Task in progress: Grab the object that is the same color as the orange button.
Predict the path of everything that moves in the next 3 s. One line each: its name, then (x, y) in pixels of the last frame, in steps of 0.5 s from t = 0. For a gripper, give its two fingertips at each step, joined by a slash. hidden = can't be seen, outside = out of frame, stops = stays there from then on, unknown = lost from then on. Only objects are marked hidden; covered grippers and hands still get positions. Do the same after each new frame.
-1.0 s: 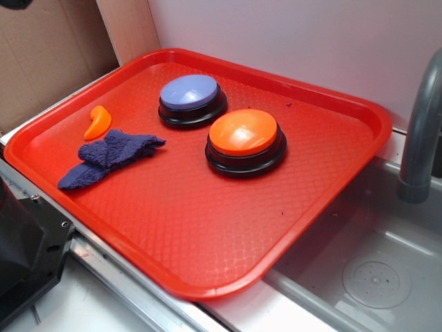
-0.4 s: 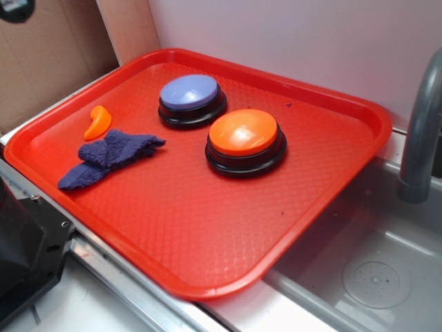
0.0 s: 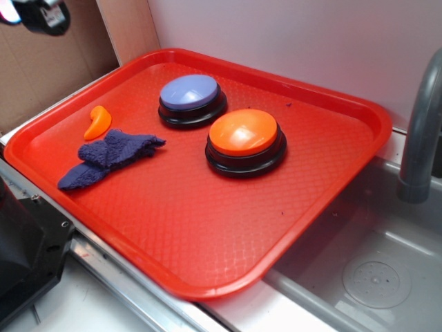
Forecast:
small curved orange toy: (99, 123) (99, 123) (99, 123) (98, 123) (94, 117) (92, 103) (107, 69)
robot's right gripper: (20, 24)/(57, 31) (49, 68)/(91, 71) (72, 108)/(114, 108) (84, 130)/(124, 129) (92, 131)/(114, 129) (87, 124)/(109, 121) (112, 73)/(133, 73)

